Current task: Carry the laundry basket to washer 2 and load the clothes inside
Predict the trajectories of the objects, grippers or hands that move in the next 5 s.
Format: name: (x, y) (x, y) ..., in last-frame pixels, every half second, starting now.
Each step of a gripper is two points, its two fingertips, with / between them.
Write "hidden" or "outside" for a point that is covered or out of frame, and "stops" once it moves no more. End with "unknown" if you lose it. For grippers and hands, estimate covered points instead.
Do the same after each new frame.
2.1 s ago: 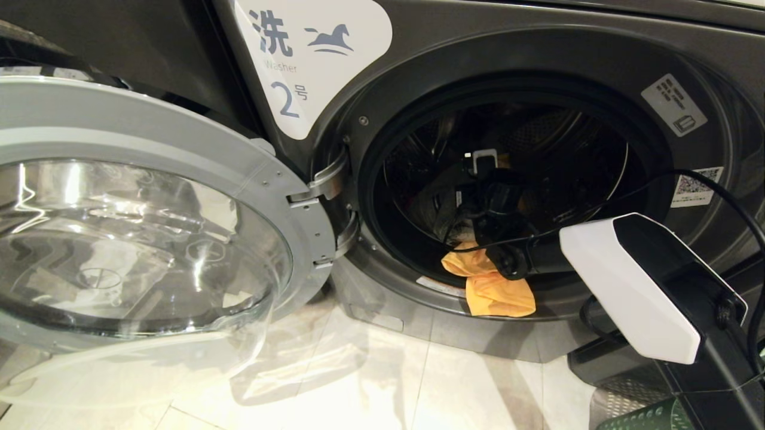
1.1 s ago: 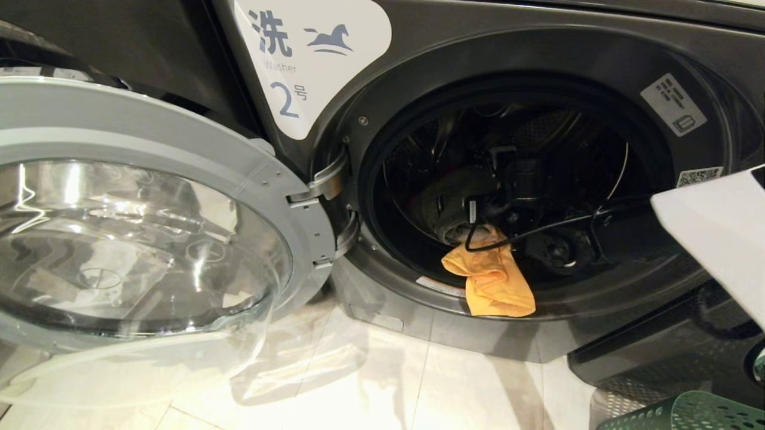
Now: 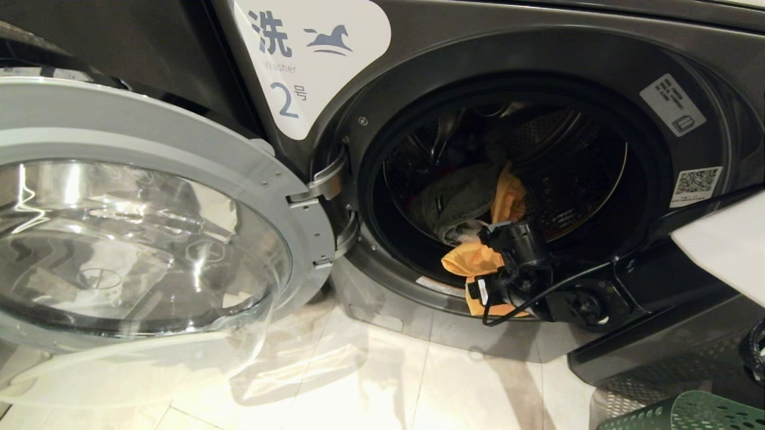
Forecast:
orange cloth: (493, 252) (493, 252) (493, 252) (492, 250) (489, 240) (480, 212) (482, 206) (491, 224) stops
robot's right gripper: (470, 282)/(521, 273) (467, 289)/(516, 280) (465, 293)/(514, 284) (480, 290)/(503, 286) (488, 272)/(490, 272) (476, 200)/(478, 200) (482, 172)/(488, 171) (473, 183)/(504, 179) (461, 183)/(506, 176) (449, 249)/(503, 232) (537, 321)/(587, 302)

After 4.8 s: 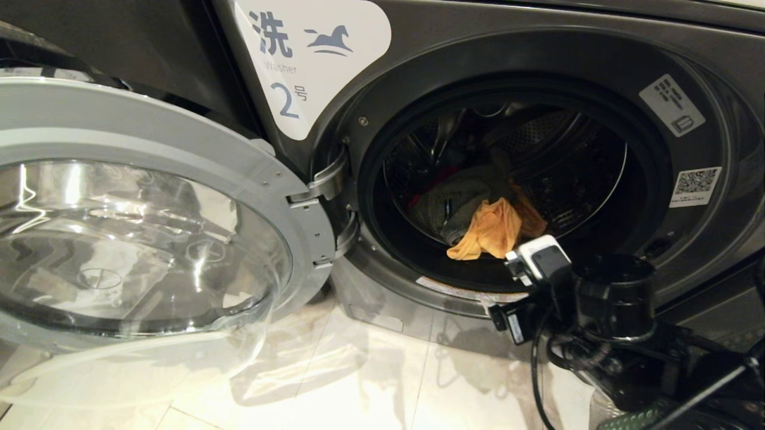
robot's right gripper: (486, 294)/(546, 271) (641, 358)/(660, 353) (746, 377)/(749, 377) outside outside outside (753, 422)/(757, 421) outside outside outside outside

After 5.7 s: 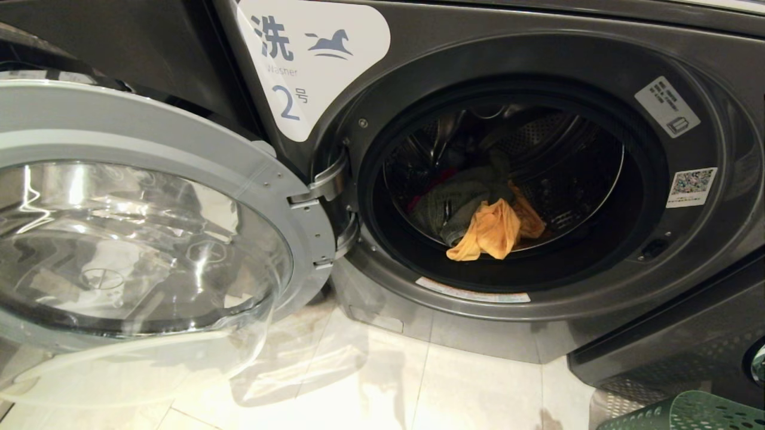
orange cloth: (494, 227) (494, 227) (494, 227) (494, 227) (494, 227) (494, 227) (494, 227) (490, 240) (483, 255) (479, 268) (477, 274)
round glass washer door: (129, 232) (129, 232) (129, 232) (129, 232) (129, 232) (129, 232) (129, 232) (140, 241) (159, 255) (174, 267) (182, 272)

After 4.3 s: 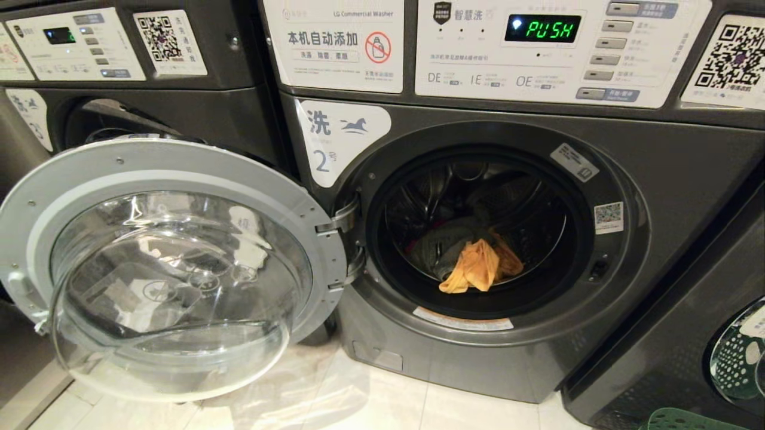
orange cloth: (480, 264) (477, 273) (477, 274) (477, 274) (446, 271) (407, 268) (404, 256) (404, 243) (404, 233) stops
round glass washer door: (169, 263) (181, 272) (182, 272) (182, 272) (143, 289) (95, 309) (108, 292) (126, 272) (139, 251) (142, 245) (142, 245)

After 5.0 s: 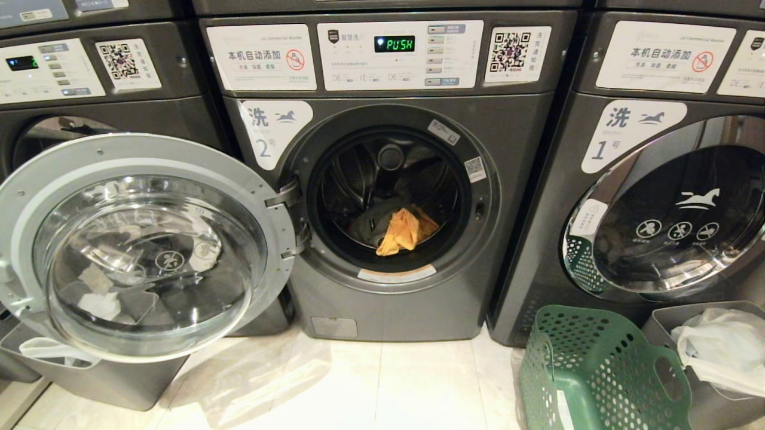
round glass washer door: (142, 245) (142, 245) (142, 245) (142, 245) (140, 246) (154, 267) (174, 295) (310, 279) (377, 233) (389, 213) (390, 203)
robot's left gripper: outside outside (23, 70)/(25, 69) (44, 102)/(46, 102) (63, 141)/(65, 140) (77, 158)/(79, 157) (110, 191)/(111, 190) (262, 150)/(263, 149) (317, 92)/(319, 91) (126, 99)/(129, 98) (32, 124)/(35, 123)
robot's right gripper: outside outside outside outside outside outside outside outside outside outside (702, 305)/(703, 303)

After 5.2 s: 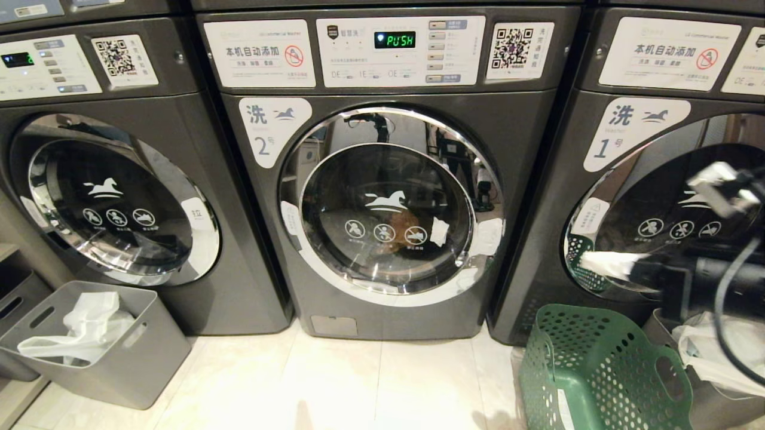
robot's left gripper: outside/(2, 107) outside outside outside outside outside outside outside outside outside outside
robot's right gripper: (586, 258)/(588, 257) (429, 239)/(430, 238) (438, 237)/(439, 237) (485, 222)/(487, 221) (487, 215)/(488, 215) (484, 209)/(485, 209) (482, 207)/(483, 206) (488, 208)/(490, 208) (547, 256)/(549, 256) (677, 429)/(680, 428) outside

